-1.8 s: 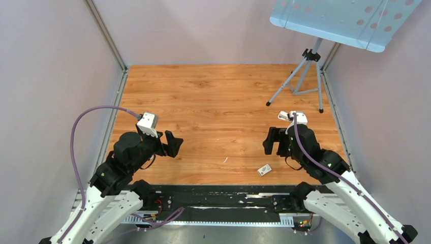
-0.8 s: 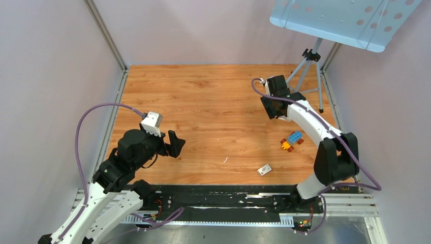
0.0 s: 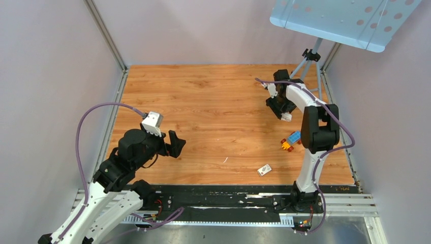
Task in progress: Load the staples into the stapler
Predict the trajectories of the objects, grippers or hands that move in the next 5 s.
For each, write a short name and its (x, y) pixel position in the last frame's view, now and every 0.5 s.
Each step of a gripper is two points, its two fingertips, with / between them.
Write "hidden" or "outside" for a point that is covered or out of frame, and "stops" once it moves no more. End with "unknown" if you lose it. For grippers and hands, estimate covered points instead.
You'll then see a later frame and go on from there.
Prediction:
small white stapler: (284, 116) (285, 117) (286, 117) (253, 130) (229, 144) (218, 148) (217, 148) (217, 147) (217, 146) stops
robot's left gripper: (167, 134)/(185, 140) (167, 134)/(186, 140) (166, 134)/(184, 140) (169, 136)/(186, 139) (198, 143)/(207, 143) (208, 143)/(214, 144) (207, 145)/(213, 145) (205, 144)/(213, 144) (205, 143)/(211, 143) (208, 144)/(212, 144) (209, 144)/(209, 144)
robot's right gripper: (280, 119)/(289, 113) (281, 120)/(290, 114) (282, 117)/(286, 115) (252, 127)/(255, 125) (227, 145)/(230, 141) (213, 149)/(215, 145) stops

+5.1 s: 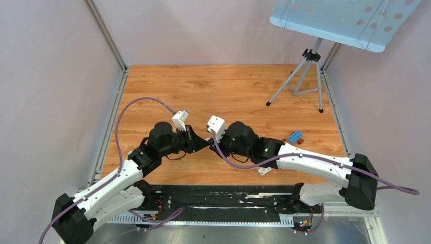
small white stapler: (213, 145) (211, 146) (210, 144) (210, 141) (209, 138) (206, 140) (206, 140) (206, 141) (206, 142) hidden hidden
robot's left gripper: (208, 143)/(208, 143) (206, 143)/(206, 143) (203, 141)/(203, 141) (201, 137)/(201, 137) (200, 134)/(200, 134) (196, 136)/(196, 136) (198, 136)/(198, 136) (199, 139)/(199, 139) (199, 140)/(199, 140) (199, 142)/(199, 142) (183, 144)/(198, 141)
robot's right gripper: (209, 148)/(212, 143) (208, 146)/(210, 143) (212, 146)/(214, 143) (220, 153)/(222, 149) (221, 157)/(228, 147) (217, 146)/(223, 139) (216, 148)/(220, 144) (214, 151)/(220, 140) (204, 149)/(208, 139) (205, 147)/(206, 142) (216, 136)/(217, 131)

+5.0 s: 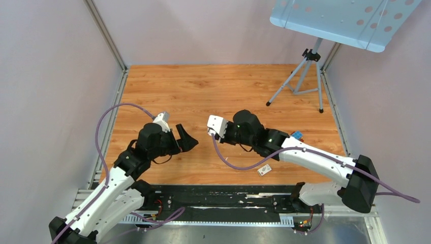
light blue and white stapler: hidden hidden (141, 154) (141, 154) hidden (141, 154) (141, 154) (142, 154) (143, 154) (154, 147) (174, 139)
robot's left gripper: (182, 145)/(197, 141) (179, 154)/(194, 149) (179, 156)/(194, 150) (169, 156)/(184, 146) (152, 157)/(167, 143) (137, 157)/(148, 139) (139, 155)/(146, 141) (142, 159)/(146, 148) (143, 155)/(146, 151) (153, 147)/(157, 143) (173, 144)/(176, 141)
robot's right gripper: (218, 134)/(219, 129) (228, 134)/(228, 130) (229, 143)/(228, 139) (230, 143)/(228, 136) (225, 135)/(224, 124) (221, 135)/(230, 118) (225, 133)/(238, 121) (227, 137)/(239, 125) (228, 137)/(242, 124) (224, 139)/(236, 131) (201, 148)/(210, 144)

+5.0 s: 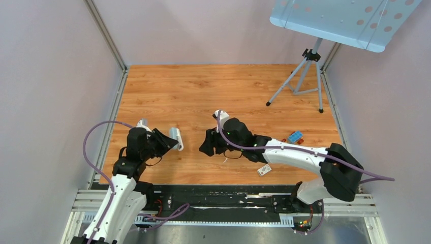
light blue and white stapler: (176, 138) (182, 135) (187, 133) (187, 132) (188, 134) (193, 139) (192, 154) (191, 168) (199, 153) (205, 149) (209, 149)
robot's left gripper: (174, 144)/(177, 141) (182, 139)/(185, 138) (186, 140)/(189, 139) (186, 140)/(189, 139) (184, 142)/(188, 140) (181, 140)/(185, 138) (178, 131)/(182, 130) (180, 129)/(183, 128) (178, 132)/(187, 132) (187, 131)/(193, 143) (208, 149)/(210, 164)
robot's right gripper: (199, 149)/(208, 145) (187, 149)/(193, 146) (188, 147)/(192, 145) (191, 146)/(192, 145) (194, 148)/(195, 147) (199, 153)/(200, 153) (201, 163)/(202, 163) (199, 168)/(199, 168) (207, 150)/(208, 150) (217, 152)/(217, 152) (217, 153)/(218, 153)

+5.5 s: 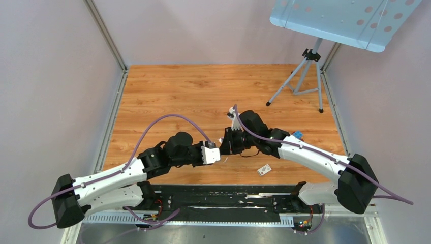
light blue and white stapler: (213, 150) (211, 150) (208, 147) (196, 136) (204, 138) (204, 140) (202, 143) (203, 144) (208, 143) (210, 140) (211, 140)
robot's left gripper: (213, 150)/(214, 157) (209, 147)/(210, 154) (202, 144)/(205, 150) (198, 132)/(202, 138) (205, 135)/(208, 141) (204, 138)/(207, 144) (201, 138)/(204, 144) (197, 139)/(201, 144) (196, 140)/(200, 145) (194, 137)/(198, 142) (194, 136)/(198, 142)
robot's right gripper: (218, 153)/(219, 153) (221, 149)/(222, 149) (227, 148)/(227, 147) (232, 150)/(232, 150) (226, 130)/(232, 127) (208, 135)/(213, 133) (209, 138)/(211, 138) (212, 139)/(213, 139) (221, 139)/(222, 139) (228, 134)/(228, 135) (230, 134)/(230, 134)

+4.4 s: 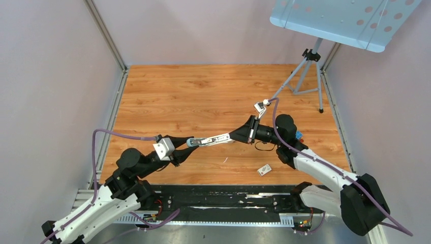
light blue and white stapler: (210, 140) (211, 140) (211, 139) (213, 138) (215, 131) (216, 123) (214, 123) (213, 123) (210, 125) (208, 126) (203, 128)
robot's left gripper: (194, 137)/(198, 143) (195, 136)/(198, 142) (195, 137)/(199, 142) (194, 129)/(202, 140) (190, 127)/(204, 138) (188, 130)/(201, 126) (201, 133)/(209, 121) (207, 133)/(212, 121) (207, 127)/(209, 121) (206, 127)/(207, 123) (194, 125)/(196, 122)
robot's right gripper: (227, 135)/(227, 136) (230, 134)/(230, 135) (230, 134)/(230, 135) (232, 135)/(232, 136) (232, 132)/(233, 132) (236, 120)/(236, 120) (227, 123)/(228, 123) (223, 125)/(224, 124) (219, 127)/(220, 126) (219, 132)/(221, 131) (222, 142)/(237, 131)

